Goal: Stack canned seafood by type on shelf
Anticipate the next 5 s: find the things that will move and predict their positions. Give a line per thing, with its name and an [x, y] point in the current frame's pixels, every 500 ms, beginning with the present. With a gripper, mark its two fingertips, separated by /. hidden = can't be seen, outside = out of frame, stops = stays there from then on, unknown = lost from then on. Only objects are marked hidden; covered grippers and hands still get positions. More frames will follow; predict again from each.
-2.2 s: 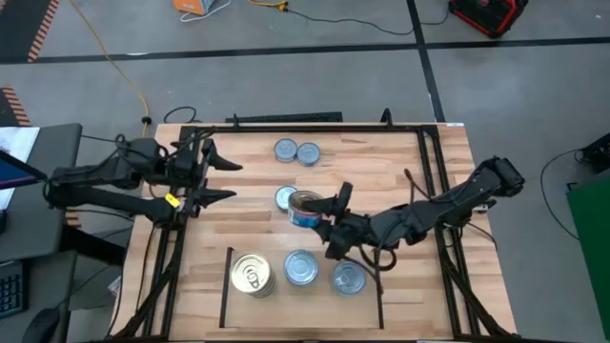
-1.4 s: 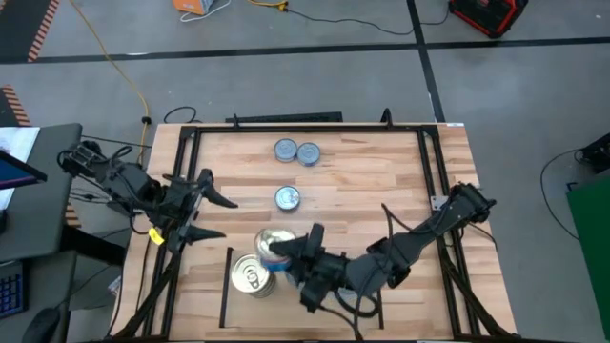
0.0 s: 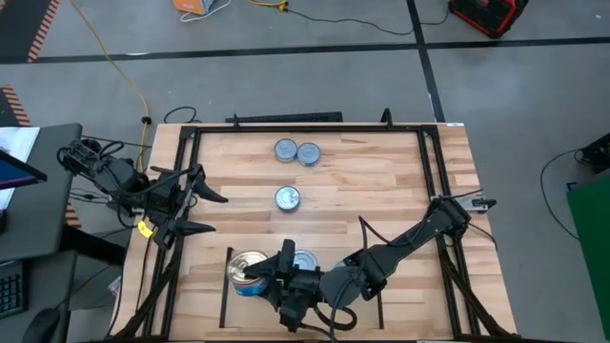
robot's left gripper: [228, 204]/[217, 229] [228, 203]/[217, 229] [228, 206]/[216, 232] [227, 208]/[215, 234] [227, 208]/[215, 234] [227, 210]/[214, 236] [227, 211]/[215, 236] [231, 227]/[216, 253] [238, 245]/[225, 274] [245, 252]/[234, 281] [246, 255]/[235, 285]
robot's right gripper: [246, 285]/[244, 267] [247, 289]/[245, 264] [252, 292]/[251, 264] [256, 288]/[255, 261] [260, 288]/[258, 262] [259, 290]/[257, 263] [262, 285]/[260, 260] [258, 279]/[257, 253] [260, 276]/[259, 250] [261, 278]/[260, 252] [266, 293]/[264, 267]

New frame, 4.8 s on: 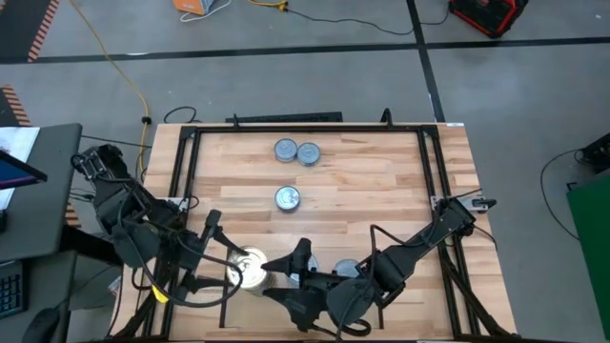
robot's left gripper: [246, 255]/[234, 284] [235, 257]/[221, 287] [226, 193]/[224, 222] [222, 175]/[225, 197] [215, 156]/[227, 172] [220, 152]/[233, 166] [239, 148]/[251, 162] [260, 155]/[267, 171] [268, 172]/[271, 187] [276, 178]/[280, 192] [278, 180]/[281, 195]
robot's right gripper: [264, 288]/[262, 261] [280, 290]/[278, 261] [299, 236]/[301, 209] [316, 206]/[324, 183] [323, 168]/[337, 152] [306, 176]/[314, 159] [305, 175]/[313, 160] [309, 184]/[314, 168] [298, 196]/[300, 178] [298, 203]/[299, 186] [305, 199]/[310, 184]

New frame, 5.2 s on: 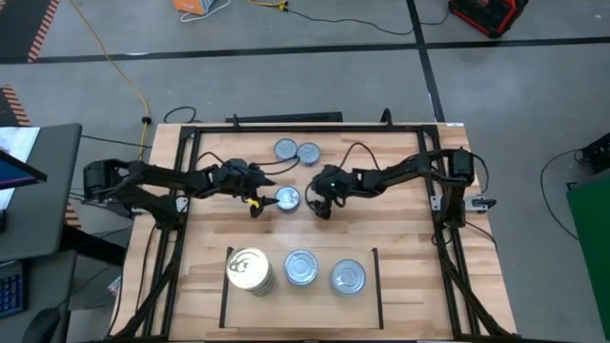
small silver can with blue label: [287, 199] [287, 199] [288, 199] [288, 199] [288, 198] [287, 196] [285, 196] [283, 195] [287, 189] [290, 184] [292, 182]
robot's left gripper: [276, 185]/[278, 200] [269, 195]/[271, 210] [274, 200]/[276, 214] [275, 202]/[277, 216] [277, 199]/[279, 214] [271, 188]/[276, 205] [279, 187]/[281, 207] [279, 188]/[282, 208] [281, 181]/[283, 202] [287, 173]/[288, 196] [291, 172]/[291, 196]
robot's right gripper: [308, 201]/[312, 185] [308, 209]/[312, 193] [304, 208]/[308, 192] [301, 211]/[304, 195] [297, 210]/[300, 194] [299, 212]/[303, 196] [296, 208]/[298, 191] [291, 208]/[293, 191] [290, 202]/[293, 185] [296, 196]/[300, 177] [297, 195]/[301, 175]

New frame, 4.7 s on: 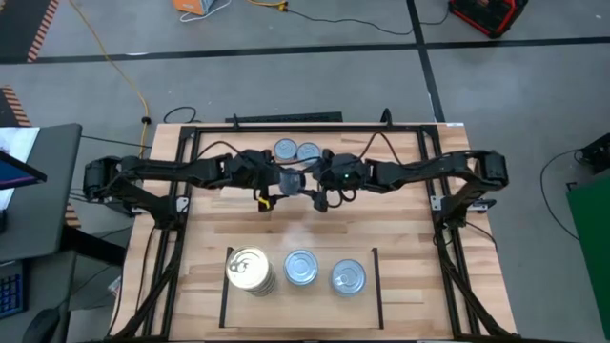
small silver can with blue label: [292, 182] [292, 182] [293, 182] [296, 183] [306, 185] [321, 192] [334, 217] [335, 237] [342, 243] [346, 247] [346, 249]
robot's left gripper: [288, 172]/[289, 195] [291, 171]/[291, 195] [290, 172]/[288, 196] [295, 170]/[292, 196] [305, 169]/[302, 197] [321, 174]/[316, 204] [334, 196]/[325, 225] [339, 212]/[328, 243] [349, 216]/[340, 245] [350, 225]/[340, 255] [350, 227]/[340, 257]
robot's right gripper: [296, 195]/[300, 175] [297, 196]/[301, 176] [294, 197]/[298, 176] [299, 200]/[303, 177] [306, 199]/[311, 176] [321, 210]/[327, 185] [335, 234]/[341, 208] [341, 253]/[345, 226] [342, 255]/[349, 231] [346, 264]/[352, 240] [349, 264]/[355, 239]

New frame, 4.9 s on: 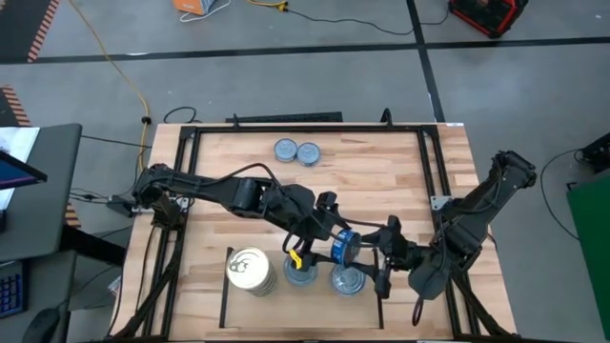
small silver can with blue label: [346, 248] [345, 254] [345, 260] [346, 263] [346, 266] [347, 269] [348, 271] stops
robot's left gripper: [350, 225]/[340, 255] [348, 231]/[338, 261] [347, 237]/[337, 267] [347, 237]/[337, 267] [346, 244]/[336, 273] [348, 246]/[338, 275] [349, 249]/[336, 277] [347, 252]/[332, 279] [346, 253]/[330, 279] [349, 243]/[334, 270] [346, 222]/[333, 252]
robot's right gripper: [349, 264]/[355, 239] [352, 271]/[357, 246] [354, 276]/[357, 251] [356, 280]/[358, 255] [358, 282]/[360, 256] [358, 283]/[360, 257] [360, 286]/[361, 260] [360, 286]/[361, 260] [360, 287]/[361, 261] [362, 281]/[362, 256] [357, 268]/[359, 243]

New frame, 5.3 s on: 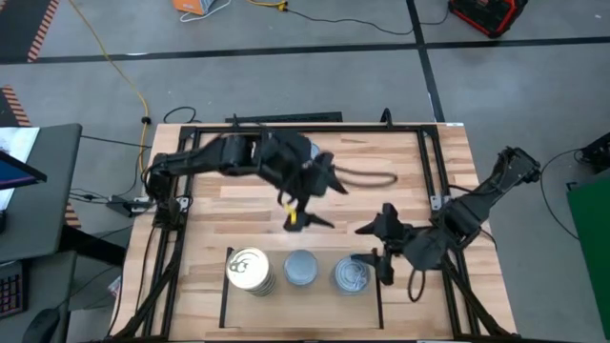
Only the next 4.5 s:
robot's left gripper: [344, 196]/[333, 225] [327, 155]/[322, 180] [321, 138]/[319, 160] [301, 141]/[303, 163] [292, 151]/[297, 171] [274, 150]/[283, 168] [273, 144]/[286, 158] [272, 138]/[286, 148] [269, 143]/[283, 151] [266, 158]/[280, 166]
robot's right gripper: [351, 256]/[355, 232] [336, 204]/[347, 186] [330, 186]/[342, 171] [322, 182]/[332, 165] [311, 184]/[319, 166] [309, 185]/[315, 170] [310, 193]/[314, 176] [314, 194]/[318, 177] [323, 185]/[327, 169] [324, 184]/[327, 168]

